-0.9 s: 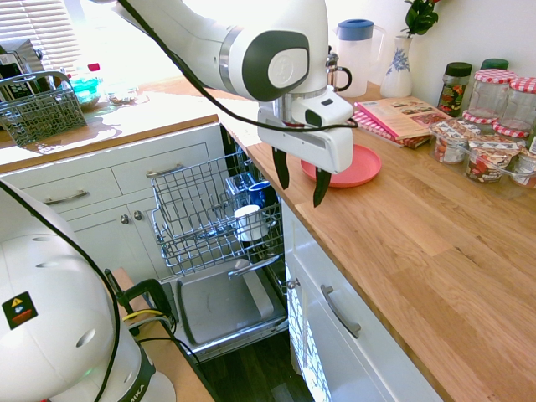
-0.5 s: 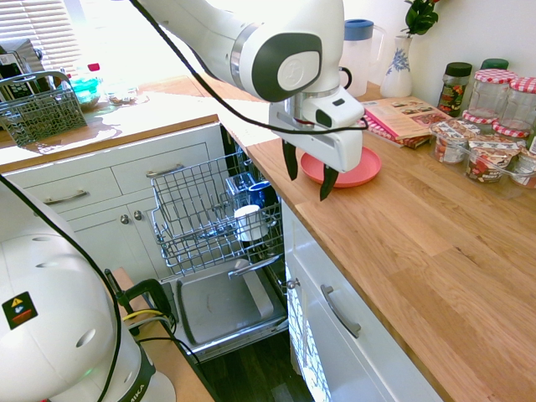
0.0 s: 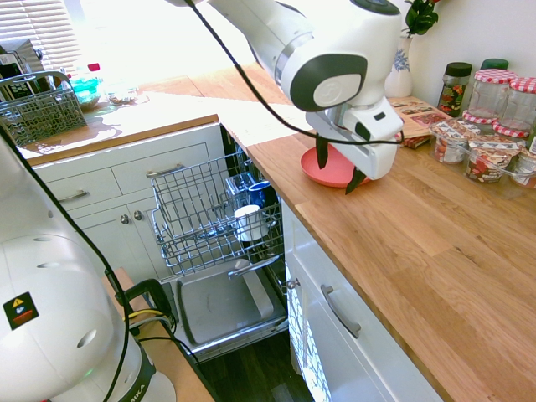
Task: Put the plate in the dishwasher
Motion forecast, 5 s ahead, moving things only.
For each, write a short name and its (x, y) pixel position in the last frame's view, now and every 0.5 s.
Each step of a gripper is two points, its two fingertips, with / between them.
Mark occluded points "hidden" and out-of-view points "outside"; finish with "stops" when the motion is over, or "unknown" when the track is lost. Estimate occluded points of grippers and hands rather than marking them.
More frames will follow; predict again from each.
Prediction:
pink plate: (341, 165) (341, 165) (340, 165) (339, 164) (326, 158) (263, 114) (215, 113) (193, 153) (195, 170) (196, 188) (195, 195)
robot gripper: (322, 168)/(347, 194) (337, 169)/(358, 198) (342, 174)/(355, 194) (346, 180)/(352, 190) (346, 165)/(349, 172) (285, 107)/(289, 108) (228, 95)/(231, 93) (192, 131)/(196, 128) (191, 147)/(196, 145) (191, 164)/(195, 162) (184, 165)/(192, 159)

